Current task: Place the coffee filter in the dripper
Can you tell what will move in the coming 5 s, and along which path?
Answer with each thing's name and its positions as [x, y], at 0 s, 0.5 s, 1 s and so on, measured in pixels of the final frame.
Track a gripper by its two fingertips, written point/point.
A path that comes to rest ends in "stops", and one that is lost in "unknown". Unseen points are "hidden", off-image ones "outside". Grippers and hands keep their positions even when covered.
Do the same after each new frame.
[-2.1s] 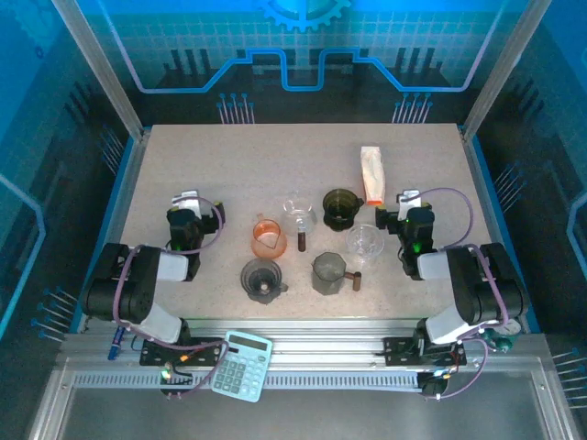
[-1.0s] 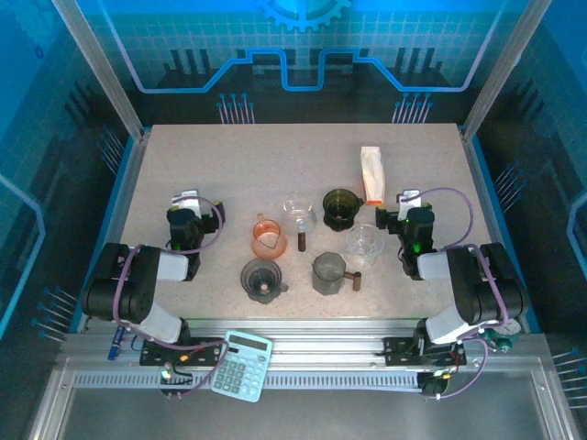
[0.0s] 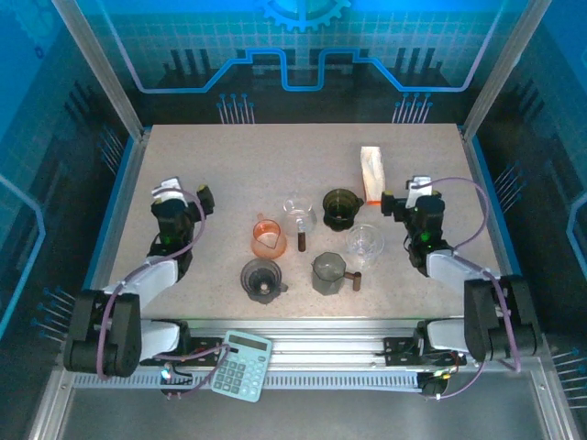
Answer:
grey transparent dripper: [262, 280] [262, 280] [262, 280] [262, 280] [262, 280] [262, 280] [262, 274] [262, 269] [262, 264] [283, 264] [304, 265]
grey pitcher with wooden handle: [331, 274] [331, 274] [331, 274] [331, 274] [325, 278] [318, 282] [318, 282] [318, 282] [318, 282] [314, 283] [310, 283]
robot's left gripper: [168, 198]/[200, 189] [162, 206]/[178, 180] [212, 219]/[231, 200] [220, 243]/[240, 227] [226, 250]/[241, 238] [235, 265]/[251, 257] [239, 280]/[249, 278] [246, 275]/[247, 275] [244, 265]/[245, 264] [259, 264]/[260, 264] [286, 263]/[287, 263]
robot's right gripper: [390, 192]/[423, 192] [399, 178]/[426, 191] [349, 219]/[377, 221] [323, 255]/[348, 247] [314, 267]/[338, 258] [302, 272]/[327, 264] [316, 258]/[343, 251] [338, 258]/[367, 254] [362, 273]/[390, 272] [350, 280]/[376, 277] [356, 269]/[384, 267]

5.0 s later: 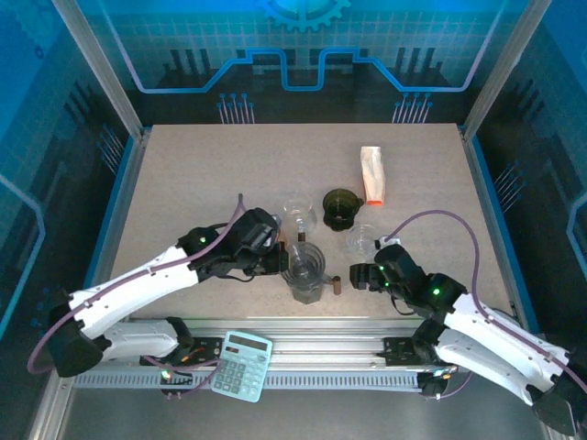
robot's left gripper: [286, 263]/[287, 263] [289, 267]/[290, 267] [282, 267]/[301, 266] [259, 242]/[290, 241] [246, 250]/[277, 249] stops
robot's right gripper: [356, 269]/[384, 267] [361, 271]/[391, 269] [361, 270]/[392, 268] [361, 234]/[390, 235] [373, 183]/[391, 186] [368, 167]/[380, 168] [372, 161]/[379, 162] [371, 161]/[377, 162] [373, 160]/[374, 160] [380, 157]/[381, 157] [388, 147]/[388, 147]

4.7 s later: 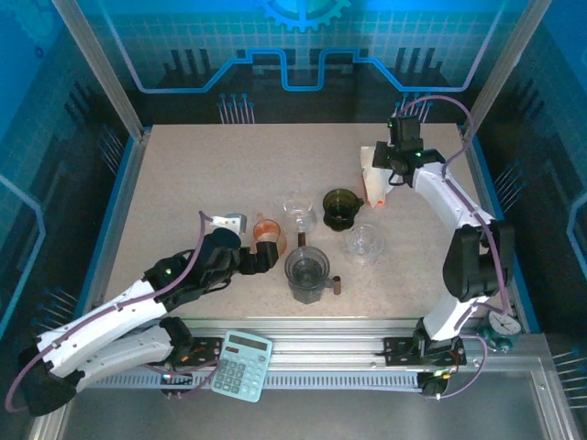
white paper coffee filter: [384, 174] [387, 159] [363, 197] [340, 234] [319, 259] [311, 265] stops
robot's left gripper: [243, 248]/[274, 247] [240, 250]/[271, 248] [237, 253]/[267, 251] [238, 254]/[268, 252] [236, 253]/[266, 251] [235, 253]/[264, 251] [235, 253]/[264, 251] [239, 251]/[268, 249] [259, 250]/[286, 251] [263, 253]/[290, 254] [270, 252]/[292, 254]
robot's right gripper: [385, 153]/[386, 153] [388, 147]/[389, 147] [365, 208]/[366, 208] [342, 247]/[342, 247] [311, 254]/[312, 254] [300, 264]/[300, 263] [298, 272]/[300, 270] [296, 273]/[315, 255] [315, 255]/[335, 240] [318, 246]/[319, 246] [318, 247]/[318, 247]

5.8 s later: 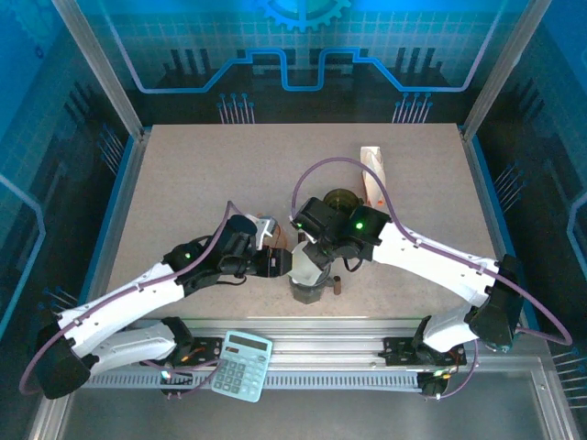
robot's right gripper: [318, 247]/[319, 246] [315, 251]/[337, 235] [319, 264]/[341, 249] [318, 260]/[344, 246] [313, 264]/[338, 250] [311, 267]/[335, 253] stops

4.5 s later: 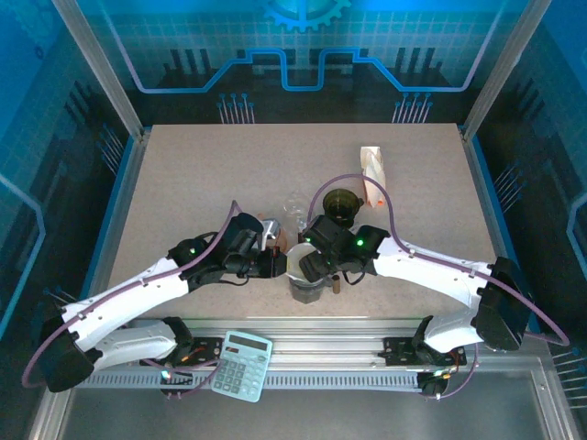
robot's left gripper: [287, 266]/[288, 266] [281, 267]/[296, 267] [279, 265]/[295, 265] [280, 266]/[295, 266] [279, 265]/[296, 265] [275, 257]/[294, 257] [251, 235]/[267, 229] [245, 232]/[257, 228] [249, 231]/[254, 230] [251, 238]/[251, 238] [246, 242]/[246, 242]
robot's right gripper: [310, 267]/[334, 253] [309, 267]/[334, 253] [307, 266]/[332, 252] [310, 263]/[335, 249] [323, 248]/[351, 235] [339, 248]/[368, 234] [351, 265]/[379, 253] [356, 277]/[382, 266] [355, 283]/[381, 273] [350, 290]/[375, 280] [338, 302]/[360, 293]

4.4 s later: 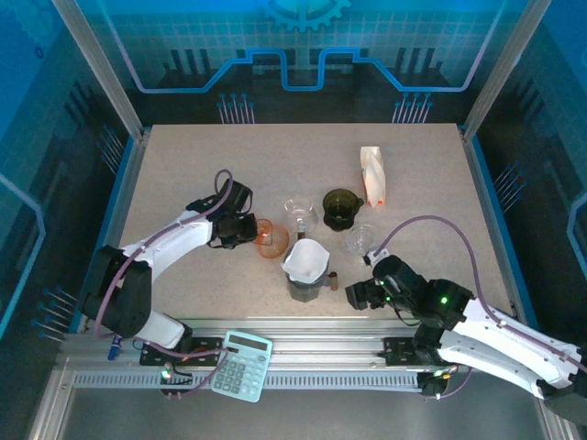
grey transparent dripper: [306, 268] [306, 268] [306, 268] [303, 265] [287, 253] [270, 242] [257, 227] [247, 214] stops
grey pitcher with wooden handle: [307, 281] [307, 281] [307, 281] [304, 279] [289, 268] [274, 257] [261, 243] [252, 231] stops
white paper coffee filter: [305, 261] [305, 261] [305, 261] [302, 259] [285, 246] [268, 233] [255, 218] [244, 205] stops
orange glass pitcher: [269, 238] [263, 243] [257, 247] [249, 250] [235, 251] [221, 252] [216, 254] [220, 259] [245, 273] [273, 283] [305, 281]
robot's left gripper: [250, 237]/[251, 237] [248, 242]/[248, 242] [235, 248]/[236, 248] [227, 249]/[228, 248] [213, 249]/[213, 249] [202, 256]/[202, 255] [194, 261]/[195, 260] [195, 262]/[196, 262] [210, 266]/[210, 266] [256, 278]/[256, 278] [289, 274]/[289, 274]
robot's right gripper: [351, 288]/[376, 278] [342, 300]/[365, 291] [327, 302]/[345, 294] [318, 300]/[334, 293] [302, 291]/[318, 284] [279, 274]/[295, 267] [259, 255]/[275, 250] [254, 247]/[271, 243] [278, 261]/[297, 256] [329, 259]/[351, 253] [351, 267]/[375, 262]

